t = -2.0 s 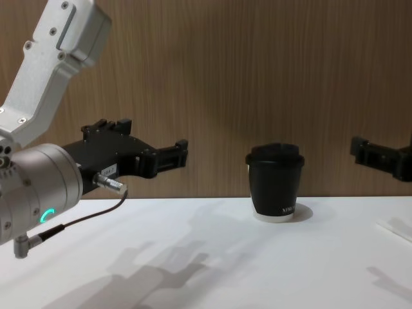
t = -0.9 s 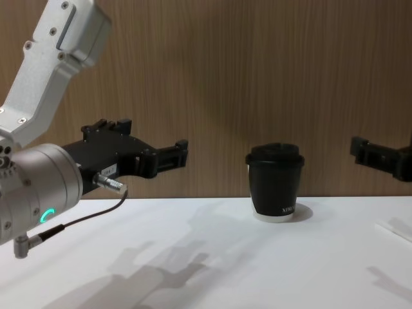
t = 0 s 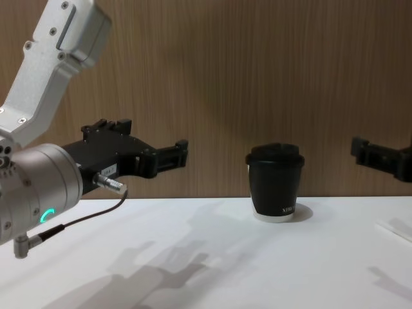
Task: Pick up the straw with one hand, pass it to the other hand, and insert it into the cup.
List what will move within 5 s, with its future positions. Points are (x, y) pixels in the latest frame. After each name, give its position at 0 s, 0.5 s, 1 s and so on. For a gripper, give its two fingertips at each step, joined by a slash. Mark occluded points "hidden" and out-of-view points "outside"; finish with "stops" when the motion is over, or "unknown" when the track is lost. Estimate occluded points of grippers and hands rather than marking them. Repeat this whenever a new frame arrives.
right gripper: (356, 147)/(411, 140) (370, 147)/(411, 142) outside outside outside outside outside outside outside outside outside

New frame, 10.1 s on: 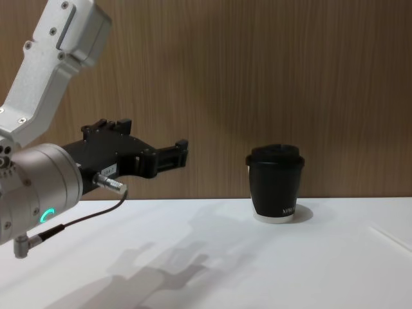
white straw: (397, 241) (386, 244) (393, 236) (393, 181) (393, 125) (386, 80) (365, 52) (345, 28) (340, 12) (344, 10) (344, 9)
left gripper: (126, 126)/(183, 151) (126, 126)/(183, 151) (126, 126)/(183, 151) (126, 126)/(183, 151) (126, 126)/(183, 151) (126, 126)/(183, 151) (126, 126)/(183, 151) (126, 126)/(183, 151) (126, 126)/(184, 150) (130, 124)/(187, 146) (148, 114)/(202, 126)

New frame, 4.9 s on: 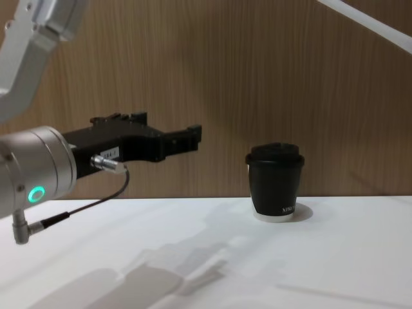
left gripper: (142, 120)/(197, 135) (175, 93)/(224, 91) (208, 67)/(251, 47) (241, 41)/(277, 4) outside outside outside outside outside outside outside

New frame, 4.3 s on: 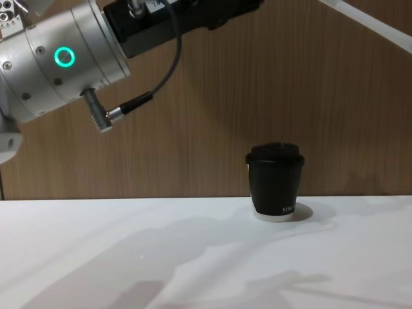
white straw: (344, 9) (344, 9) (344, 9) (344, 9) (342, 10) (331, 21) (301, 40) (262, 58) (223, 68) (203, 73) (208, 75)
left gripper: outside outside outside outside outside outside outside (239, 18)/(243, 18) (213, 38)/(218, 40) (201, 49)/(205, 51) (208, 50)/(213, 52)

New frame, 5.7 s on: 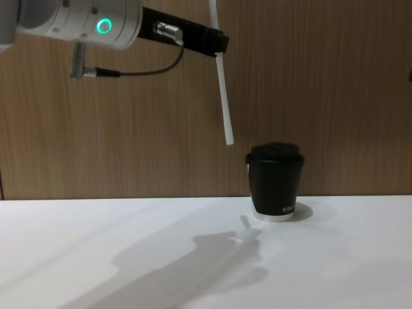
white straw: (220, 68) (233, 61) (243, 61) (252, 61) (252, 69) (253, 77) (255, 82) (252, 86) (251, 102) (256, 149) (256, 150)
left gripper: (220, 42)/(225, 44) (232, 33)/(237, 35) (242, 33)/(247, 35) (252, 33)/(256, 35) (251, 40)/(256, 42) (252, 46)/(257, 48) (253, 50)/(258, 52) (250, 53)/(255, 55) (246, 57)/(255, 60) (240, 55)/(265, 65) (236, 55)/(276, 68)

